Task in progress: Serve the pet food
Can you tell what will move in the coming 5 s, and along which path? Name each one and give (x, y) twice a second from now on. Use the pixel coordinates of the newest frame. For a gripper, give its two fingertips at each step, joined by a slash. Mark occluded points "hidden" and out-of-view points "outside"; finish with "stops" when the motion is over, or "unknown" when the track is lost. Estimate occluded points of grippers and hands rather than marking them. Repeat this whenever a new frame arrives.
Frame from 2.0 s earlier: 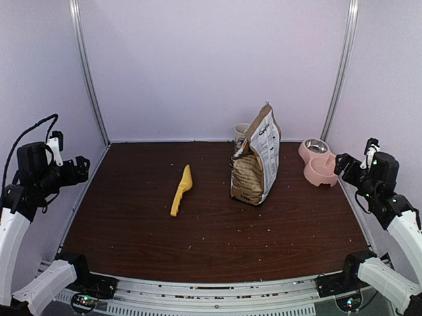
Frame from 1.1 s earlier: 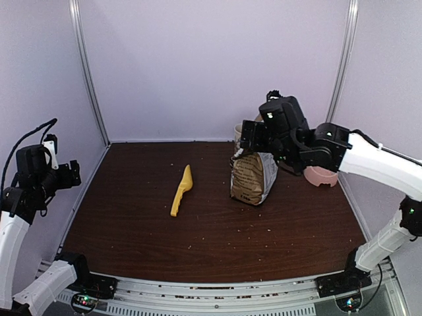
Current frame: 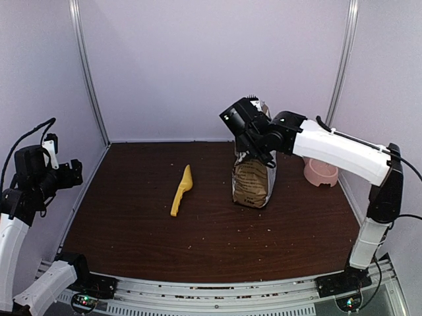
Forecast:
brown dog food bag: (255, 162) (228, 190) (222, 197) (222, 198) (221, 199) (221, 199) (221, 199) (221, 199) (221, 199) (223, 201) (230, 208)
pink double pet bowl: (319, 163) hidden hidden hidden (319, 163) (319, 164) (316, 176) (307, 188) stops
robot's left gripper: (56, 169)/(81, 165) (58, 169)/(83, 165) (67, 169)/(91, 166) (61, 171)/(86, 168) (60, 172)/(85, 168) (61, 172)/(85, 169) (65, 172)/(89, 169) (99, 166)/(120, 167) (140, 157)/(160, 156) (128, 153)/(149, 149) (127, 156)/(148, 153)
robot's right gripper: (254, 133)/(254, 133) (226, 157)/(227, 157) (277, 116)/(304, 123) (305, 167)/(327, 173) (304, 165)/(325, 169) (301, 169)/(321, 173) (290, 181)/(308, 185) (272, 192)/(292, 194) (242, 132)/(266, 140) (210, 146)/(226, 146) (236, 156)/(236, 156)

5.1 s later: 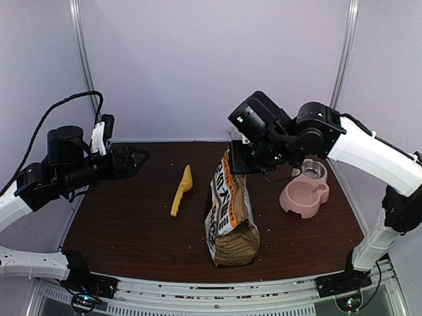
brown dog food bag: (231, 209) (230, 226) (230, 226) (230, 226) (230, 226) (231, 226) (232, 226) stops
robot's left gripper: (128, 156)/(149, 154) (145, 159)/(164, 158) (169, 162)/(184, 162) (177, 161)/(190, 160) (177, 161)/(190, 160) (177, 160)/(191, 159) (186, 158)/(199, 157) (196, 162)/(207, 161) (204, 165)/(214, 164) (208, 166)/(217, 165) (210, 166)/(218, 164)
robot's right gripper: (234, 162)/(234, 162) (212, 165)/(229, 164) (221, 153)/(231, 152) (214, 155)/(221, 153) (215, 160)/(219, 158) (217, 161)/(221, 160) (219, 163)/(225, 161) (220, 166)/(225, 164) (222, 165)/(223, 164) (222, 166)/(223, 166) (226, 164)/(227, 163)

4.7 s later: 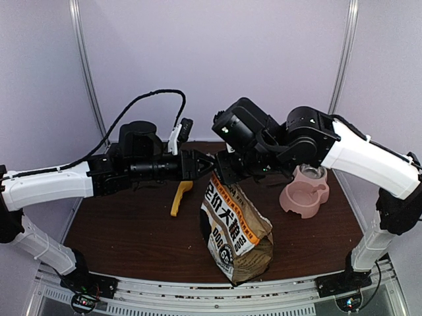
robot's left gripper: (209, 166)/(218, 164) (211, 168)/(220, 167) (213, 165)/(221, 164) (212, 158)/(220, 155) (218, 161)/(223, 159) (224, 161)/(224, 161) (224, 162)/(224, 162) stops
robot's right gripper: (224, 165)/(225, 165) (227, 164)/(227, 164) (228, 163)/(228, 163) (228, 163)/(228, 163) (228, 163)/(228, 163) (229, 164)/(229, 164) (232, 164)/(232, 164) (233, 165)/(233, 164) (234, 165)/(235, 165) stops

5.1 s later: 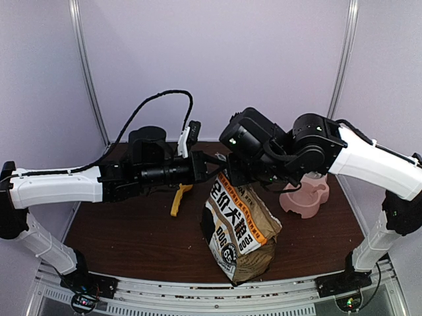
brown dog food bag: (238, 225) (237, 223) (236, 223) (236, 223) (236, 223) (236, 223) (236, 222) (235, 222) (225, 211) (220, 206) (220, 206)
robot's left gripper: (224, 165)/(224, 165) (224, 169)/(224, 169) (212, 160)/(212, 160) (203, 153)/(218, 152) (210, 170)/(228, 167) (217, 176)/(235, 173) (221, 177)/(238, 173) (227, 176)/(227, 176) (199, 159)/(199, 159) (188, 159)/(204, 159) (205, 167)/(220, 163)
robot's right gripper: (237, 165)/(238, 165) (247, 160)/(248, 160) (246, 160)/(246, 160) (246, 158)/(260, 155) (244, 173)/(252, 171) (244, 174)/(245, 174) (244, 174)/(244, 174) (246, 173)/(246, 172) (240, 158)/(240, 158) (233, 157)/(233, 157) (231, 157)/(232, 157)

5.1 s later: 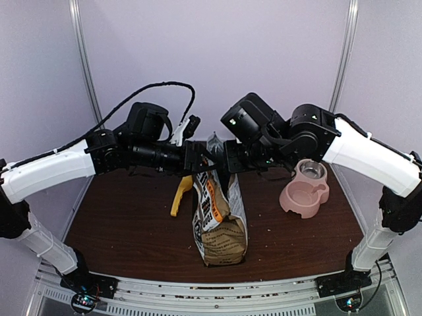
yellow plastic scoop: (183, 188) (183, 188) (183, 188) (183, 188) (183, 188) (183, 188) (184, 188) (186, 188) (184, 188) (175, 172) (172, 140)
robot's left gripper: (209, 168)/(219, 165) (197, 162)/(197, 162) (183, 158)/(191, 159) (148, 146)/(166, 145) (162, 173)/(175, 171) (175, 183)/(185, 182) (182, 182)/(190, 182) (189, 179)/(191, 179) (193, 181)/(194, 181) (182, 170)/(182, 170) (175, 117)/(175, 117)
robot's right gripper: (232, 157)/(232, 157) (242, 155)/(242, 155) (247, 158)/(248, 158) (265, 137)/(288, 140) (272, 167)/(291, 170) (273, 163)/(292, 168) (269, 167)/(288, 171) (268, 168)/(287, 172) (268, 170)/(287, 174) (267, 170)/(287, 173) (231, 147)/(252, 145)

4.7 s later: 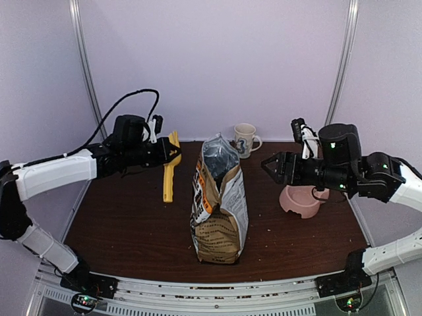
yellow plastic scoop: (171, 163) (173, 128) (178, 125) (184, 123) (212, 114) (212, 163) (210, 175) (209, 181) (212, 175) (215, 158) (216, 147)
robot's left gripper: (180, 152)/(180, 152) (179, 109)/(179, 108) (189, 106)/(189, 106) (186, 106)/(189, 102) (159, 110)/(174, 102) (170, 136)/(174, 142) (172, 142)/(173, 148) (175, 150)/(175, 152) (175, 156)/(175, 157) (173, 142)/(173, 142) (171, 139)/(171, 139)
robot's right gripper: (262, 165)/(281, 166) (205, 149)/(230, 143) (178, 165)/(197, 158) (185, 159)/(193, 157) (212, 151)/(220, 149) (237, 202)/(240, 197) (241, 221)/(242, 216) (242, 223)/(243, 218) (243, 218)/(246, 204) (254, 172)/(261, 168) (254, 152)/(256, 154)

